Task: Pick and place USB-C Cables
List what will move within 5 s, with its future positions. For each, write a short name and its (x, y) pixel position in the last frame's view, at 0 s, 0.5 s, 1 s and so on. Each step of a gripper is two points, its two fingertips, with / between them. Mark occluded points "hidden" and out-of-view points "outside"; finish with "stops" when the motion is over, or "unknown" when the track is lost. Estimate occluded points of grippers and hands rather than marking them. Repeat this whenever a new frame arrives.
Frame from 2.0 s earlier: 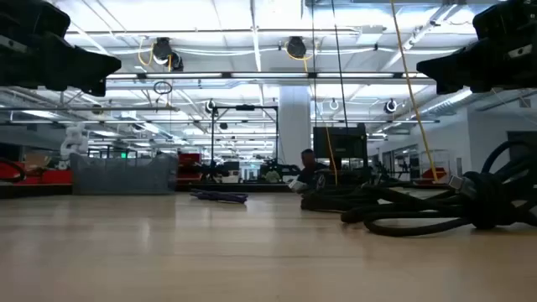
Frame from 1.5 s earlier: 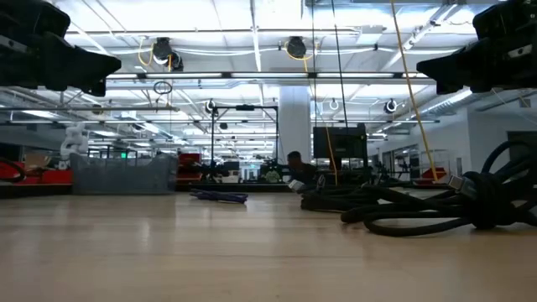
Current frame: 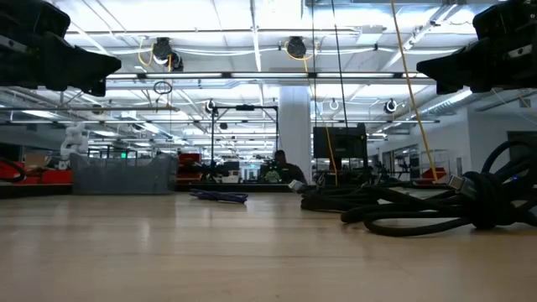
robot's left gripper: (118, 64)/(115, 62) (118, 63)/(115, 62) (118, 63)/(115, 62) (118, 64)/(115, 62) (118, 63)/(115, 62) (118, 63)/(115, 62) (118, 63)/(115, 62) (118, 63)/(115, 62) (116, 25)/(113, 22) outside outside
robot's right gripper: (422, 65)/(422, 65) (422, 65)/(422, 65) (422, 65)/(422, 65) (422, 65)/(422, 65) (421, 55)/(421, 55) (419, 5)/(419, 5) outside outside outside outside outside

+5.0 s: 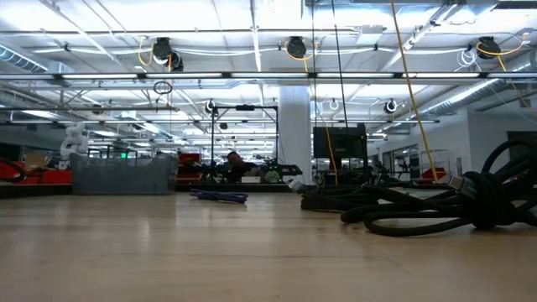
robot's right gripper: outside outside outside outside outside outside outside (471, 35)/(471, 35) (504, 109)/(492, 114) (514, 103)/(455, 122) outside/(478, 178)

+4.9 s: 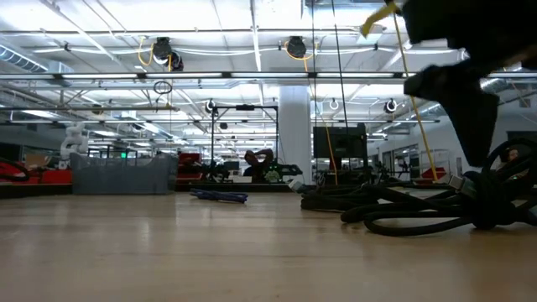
black knotted cable bundle: (466, 198) (464, 198) (460, 195) (398, 88) (354, 13) (337, 10) (330, 15) (323, 20) stops
robot's left gripper: outside outside outside outside outside outside outside outside outside/(294, 2) (293, 5)/(290, 8) (294, 14)/(290, 18)
robot's right gripper: outside/(473, 162) (533, 182)/(480, 182) (509, 176)/(494, 176) (443, 80)/(438, 82) (388, 19)/(385, 21) (372, 17)/(369, 19) (368, 19)/(365, 21) (358, 29)/(356, 31) (357, 30)/(356, 31) (357, 29)/(356, 31) (354, 26)/(353, 27)

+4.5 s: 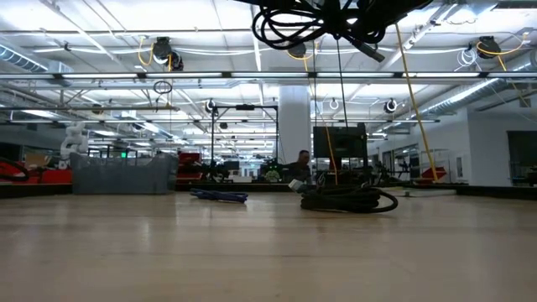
black knotted cable bundle: (323, 21) (321, 20) (319, 19) (316, 19) (305, 24) (279, 18) (231, 25) (169, 52) (145, 85) (141, 123) (144, 139)
robot's left gripper: (293, 5)/(290, 8) (294, 14)/(290, 18) (297, 19)/(294, 23) (294, 17)/(293, 18) (290, 22)/(289, 23) (272, 14)/(271, 15) (216, 17)/(216, 18) (163, 45)/(163, 46) (142, 78)/(142, 79) (141, 118)/(141, 119) (143, 130)/(142, 130)
robot's right gripper: (357, 29)/(356, 31) (354, 26)/(353, 27) (355, 26)/(353, 28) (350, 16)/(345, 23) (368, 4)/(359, 17) outside/(373, 10) stops

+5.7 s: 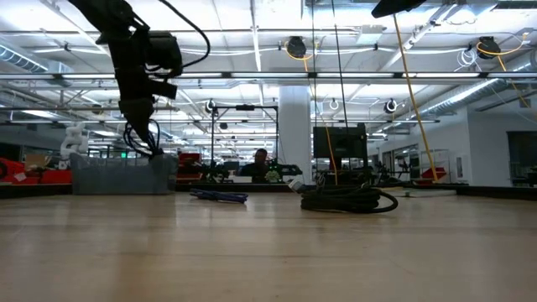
black knotted cable bundle: (147, 151) (136, 174) (133, 179) stops
robot's left gripper: (147, 141)/(147, 142) (137, 144)/(137, 147) (131, 144)/(135, 147) (173, 124)/(174, 124) (177, 43)/(176, 42) (201, 13)/(200, 12) (207, 15)/(206, 12) (207, 15)/(206, 12) (218, 21)/(217, 18) (245, 25)/(243, 24) (242, 72)/(241, 73)
robot's right gripper: (386, 0)/(375, 13) (386, 0)/(375, 13) (386, 0)/(375, 13) (383, 1)/(373, 14) (367, 5)/(358, 18) (365, 5)/(357, 19) (374, 1)/(366, 13) (388, 4)/(383, 11) (386, 10)/(382, 15) stops

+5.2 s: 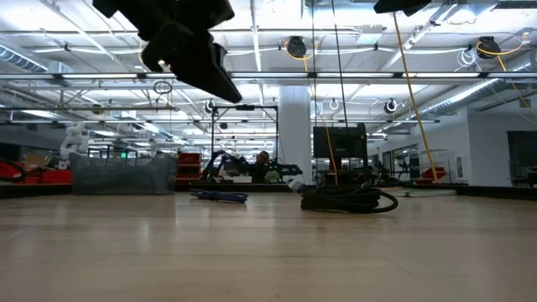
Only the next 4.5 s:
purple cable bundle: (219, 196) (219, 196) (219, 196) (218, 196) (215, 196) (210, 195) (209, 122) (190, 53) (158, 21) (139, 20)
robot's left gripper: (243, 99)/(241, 100) (232, 117)/(231, 119) (234, 154)/(223, 161) (225, 191)/(212, 199) (215, 199)/(209, 201) (215, 196)/(212, 197) (222, 128)/(220, 128) (199, 48)/(198, 47) (165, 13)/(163, 11) (154, 17)/(152, 15)

